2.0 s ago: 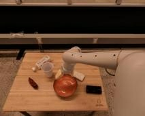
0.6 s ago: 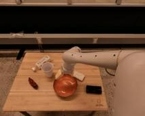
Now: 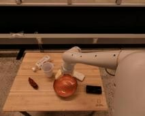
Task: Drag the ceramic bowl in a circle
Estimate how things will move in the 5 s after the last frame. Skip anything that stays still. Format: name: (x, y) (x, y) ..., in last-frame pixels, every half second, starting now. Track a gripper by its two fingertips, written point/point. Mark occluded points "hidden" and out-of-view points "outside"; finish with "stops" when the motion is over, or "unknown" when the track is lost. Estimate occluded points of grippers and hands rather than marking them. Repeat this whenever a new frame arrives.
orange ceramic bowl: (65, 86) (65, 86) (65, 86) (65, 86) (65, 86) (65, 86) (64, 85) (65, 83) (71, 79) (73, 82) (70, 89)
robot's right gripper: (57, 78)/(71, 75) (58, 78)/(73, 75) (63, 80)/(78, 78) (65, 82)/(80, 82) (68, 85)/(83, 86) (72, 87)/(81, 88) (74, 87)/(75, 87) (75, 83)/(76, 83) (81, 78)/(82, 78) (84, 81)/(85, 81) (81, 87)/(82, 87)

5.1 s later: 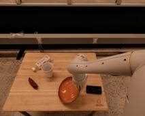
orange ceramic bowl: (69, 90) (67, 87) (65, 84) (68, 80) (75, 82) (73, 90) (65, 93) (65, 87) (67, 84) (71, 86) (75, 89)
robot's right gripper: (80, 89)/(81, 89) (72, 90)/(72, 90) (74, 83)/(75, 83) (78, 78)/(79, 78) (86, 80)/(87, 80) (85, 89)/(86, 89) (77, 92)/(78, 92) (73, 85)/(74, 85) (80, 78)/(81, 78) (86, 79)/(87, 79) (86, 88)/(87, 87)

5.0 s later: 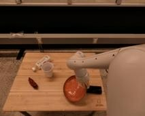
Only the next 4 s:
orange ceramic bowl: (75, 89) (69, 92) (64, 89) (68, 82) (73, 80) (74, 84) (68, 88) (65, 87) (66, 86)
robot's right gripper: (86, 88)/(87, 87) (81, 90)/(82, 90) (75, 86)/(75, 85) (78, 78)/(79, 78) (84, 77)/(85, 77) (85, 82)/(86, 82) (77, 86)/(82, 84) (69, 85)/(82, 80) (70, 84)/(84, 79)

